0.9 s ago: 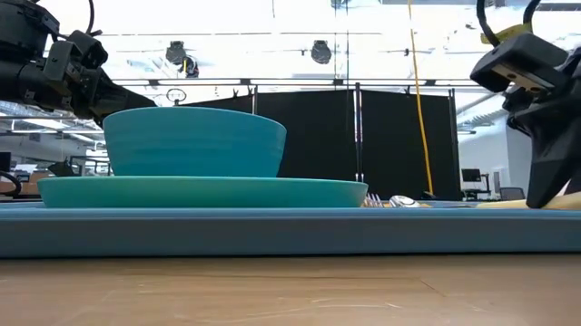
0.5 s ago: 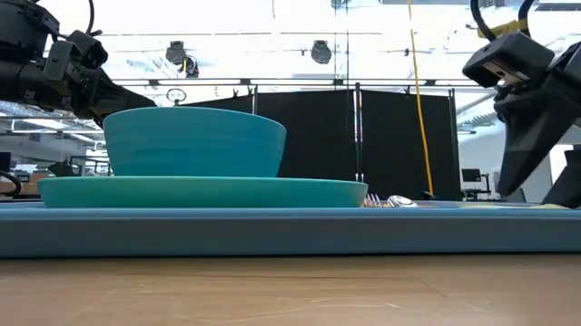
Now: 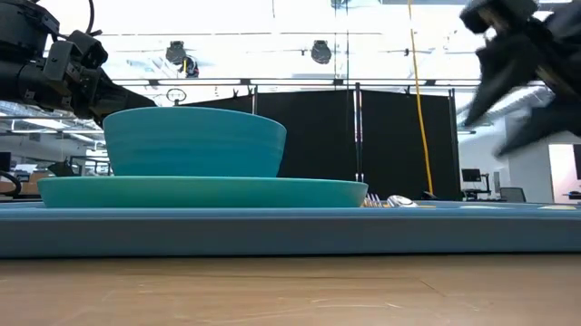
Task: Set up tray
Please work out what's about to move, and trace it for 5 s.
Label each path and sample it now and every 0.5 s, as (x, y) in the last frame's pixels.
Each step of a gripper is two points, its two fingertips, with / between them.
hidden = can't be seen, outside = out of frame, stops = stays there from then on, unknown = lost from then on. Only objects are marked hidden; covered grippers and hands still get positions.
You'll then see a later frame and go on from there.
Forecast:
robot's right gripper: (468, 131)/(496, 157) (449, 68)/(460, 75) (468, 105)/(480, 110) (437, 83)/(441, 90) (428, 91)/(428, 99) (428, 94)/(429, 100) (428, 97)/(429, 106) stops

